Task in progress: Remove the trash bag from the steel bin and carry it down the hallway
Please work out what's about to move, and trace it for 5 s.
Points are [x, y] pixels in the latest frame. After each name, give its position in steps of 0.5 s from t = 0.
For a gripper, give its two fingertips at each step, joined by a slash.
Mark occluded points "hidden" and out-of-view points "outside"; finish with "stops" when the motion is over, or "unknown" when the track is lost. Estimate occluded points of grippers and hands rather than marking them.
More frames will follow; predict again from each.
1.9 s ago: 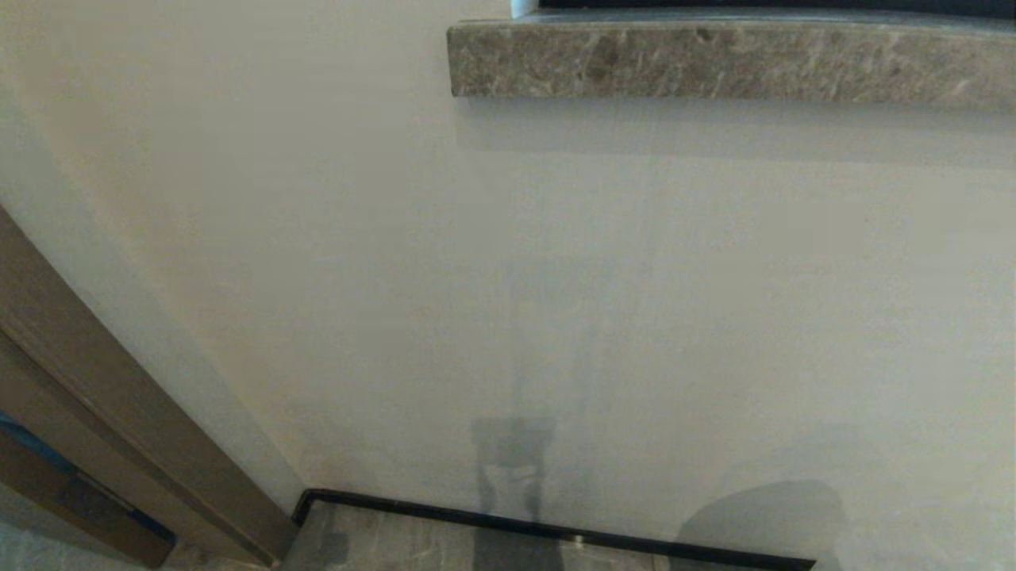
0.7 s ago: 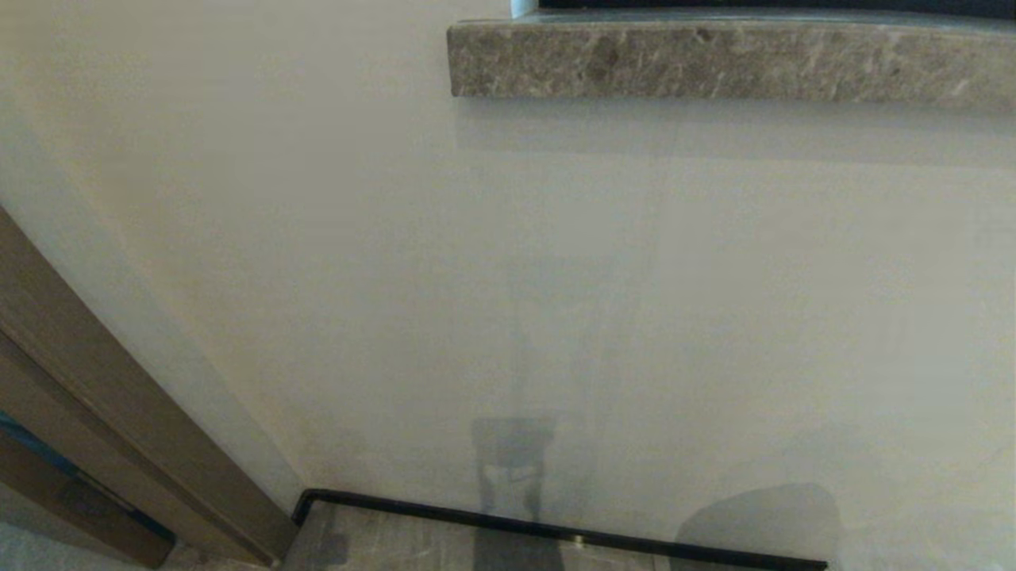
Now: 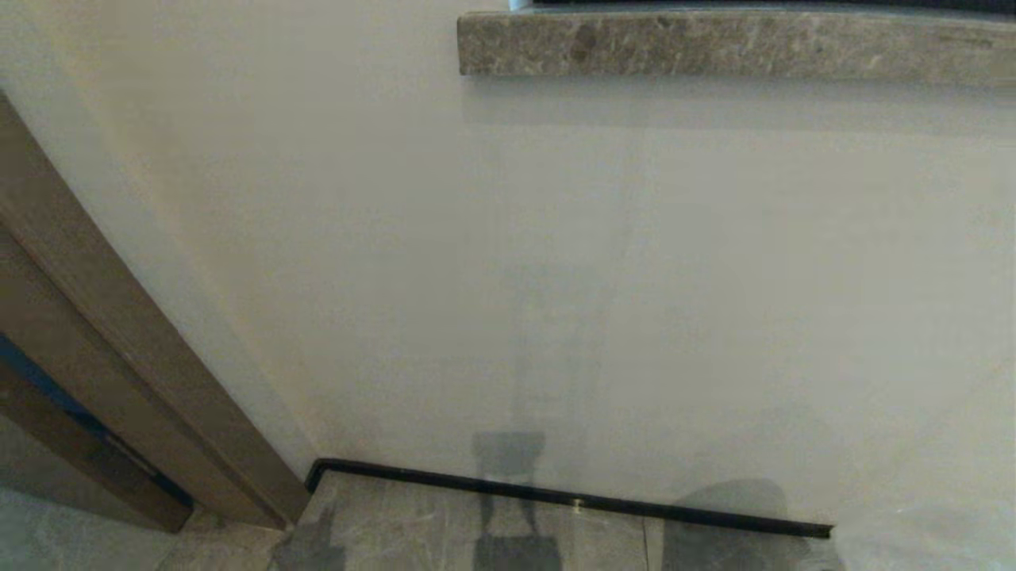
clear plastic trash bag: [929, 550] [934, 553] [940, 556] [944, 557] [939, 548] [917, 538] [846, 524] [804, 516] [774, 509] [748, 494] [735, 482]
robot's right gripper: outside outside outside outside outside [1014, 499]/outside [903, 500]/[905, 500] [836, 464]/[838, 463] [798, 460]/[800, 460] [763, 432]/[765, 431] [749, 428]/[751, 428]

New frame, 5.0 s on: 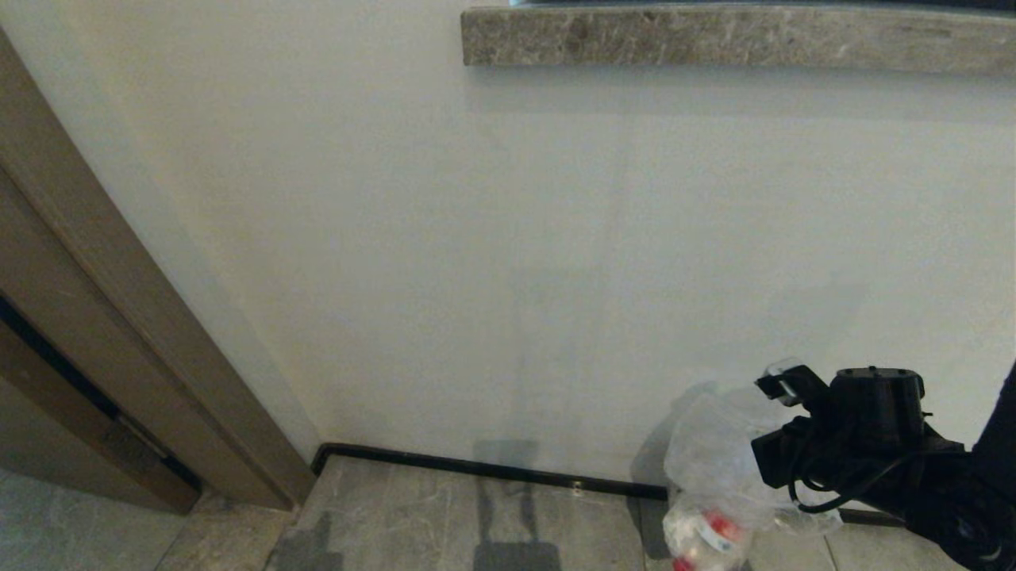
clear plastic trash bag: [735, 482] [730, 484] [735, 493] [731, 494] [726, 497] [726, 498] [732, 502] [741, 509] [738, 515] [748, 521] [758, 525]
robot's right gripper: [749, 428]/[751, 428] [746, 443]/[747, 443] [755, 459]/[757, 458] [750, 462]/[751, 461] [743, 461]/[744, 461] [733, 470]/[754, 456] [735, 470]/[776, 445] [733, 479]/[781, 450] [736, 482]/[785, 448] [741, 478]/[791, 443] [741, 475]/[792, 440]

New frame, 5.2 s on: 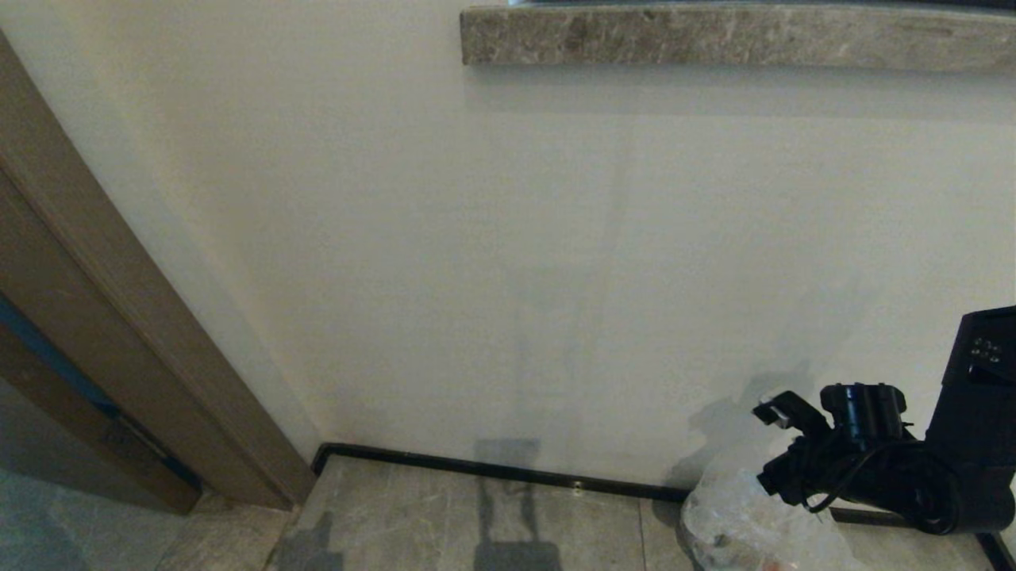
clear plastic trash bag: [760, 527] [784, 528] stops
robot's right gripper: [744, 472]/[796, 437] [754, 464]/[808, 431] [769, 466]/[829, 436] [823, 445]/[842, 436] [913, 435]/[915, 434] outside outside outside outside stops

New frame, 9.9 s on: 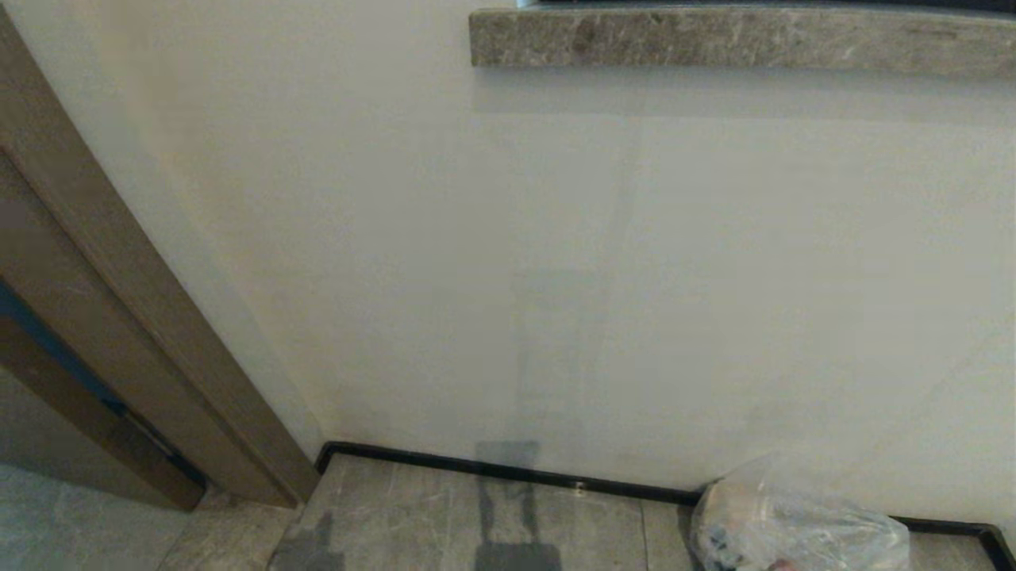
clear plastic trash bag: [791, 528] [838, 554] [846, 560] hidden hidden hidden hidden hidden hidden hidden hidden

